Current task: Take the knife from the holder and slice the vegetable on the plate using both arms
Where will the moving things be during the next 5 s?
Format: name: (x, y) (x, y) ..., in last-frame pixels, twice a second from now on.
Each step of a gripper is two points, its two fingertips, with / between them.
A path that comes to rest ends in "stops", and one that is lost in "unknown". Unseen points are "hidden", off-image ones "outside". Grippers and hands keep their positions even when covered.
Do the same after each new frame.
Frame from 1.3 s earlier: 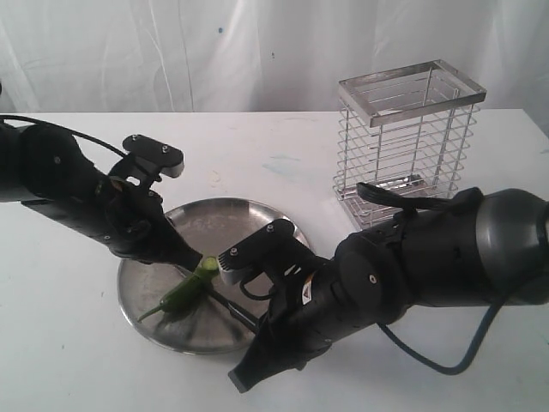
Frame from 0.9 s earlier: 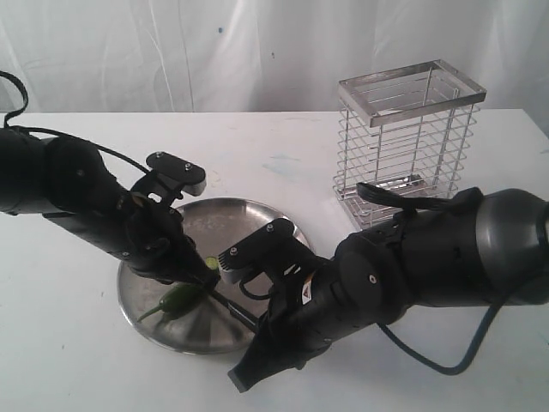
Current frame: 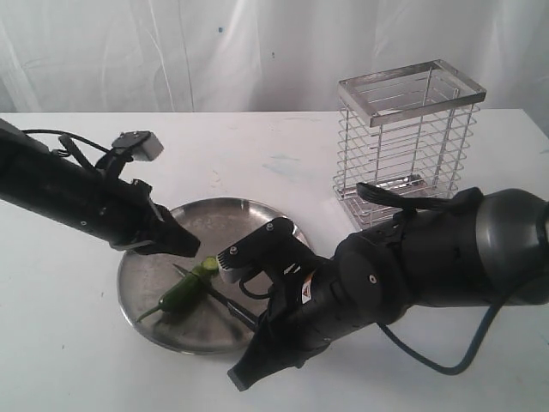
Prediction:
black knife: (238, 311) (239, 311) (240, 312) (241, 312) (251, 314) (260, 314) (265, 310) (249, 300) (236, 292) (236, 297) (237, 299)
robot's left gripper: (197, 249)/(199, 250) (214, 297)/(216, 298) (207, 265)/(209, 266) (168, 294)/(185, 301) (173, 300)/(191, 305) (174, 300)/(191, 305) (174, 299)/(192, 304) (176, 299)/(194, 303) (176, 298)/(194, 302) (158, 249)/(186, 256) (162, 252)/(190, 257)
robot's right gripper: (260, 350)/(272, 339) (260, 352)/(272, 341) (261, 355)/(273, 343) (261, 355)/(273, 344) (270, 365)/(281, 353) (284, 358)/(294, 345) (298, 351)/(307, 337) (287, 341)/(297, 328) (262, 328)/(271, 315) (262, 334)/(272, 322) (263, 335)/(272, 322)

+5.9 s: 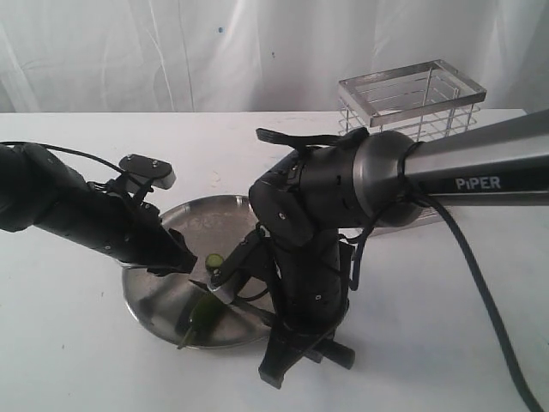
black knife: (271, 319) (294, 310) (304, 293) (280, 284) (248, 275) (222, 270) stops
robot's left gripper: (172, 258)/(200, 265) (182, 276)/(209, 283) (182, 253)/(209, 260) (172, 214)/(196, 219) (144, 174)/(162, 178) (121, 173)/(140, 175) (91, 139)/(111, 143) (45, 180)/(48, 181) (29, 238)/(32, 240) stops
robot's right gripper: (311, 362)/(319, 347) (338, 345)/(344, 330) (349, 329)/(356, 314) (296, 309)/(307, 296) (239, 307)/(252, 299) (233, 313)/(246, 305) (208, 268)/(239, 253) (241, 191)/(241, 190) (288, 213)/(288, 213) (321, 212)/(321, 212) (488, 318)/(488, 318)

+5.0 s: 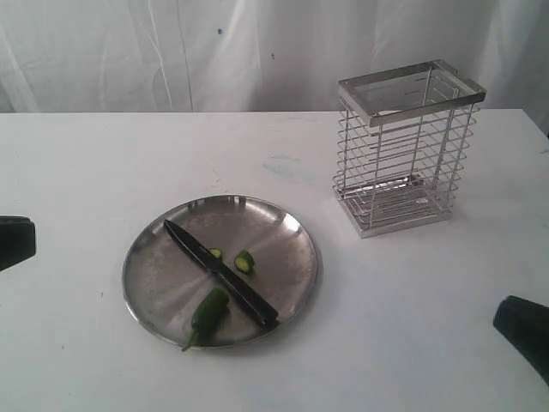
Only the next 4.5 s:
robot's left gripper: (29, 238)/(31, 240) (29, 238)/(31, 240) (29, 238)/(31, 240) (29, 238)/(31, 240) outside outside outside outside outside outside
robot's right gripper: (488, 318)/(488, 318) (502, 330)/(502, 330) (490, 362)/(490, 362) (488, 368)/(489, 368) (501, 357)/(501, 357) outside stops

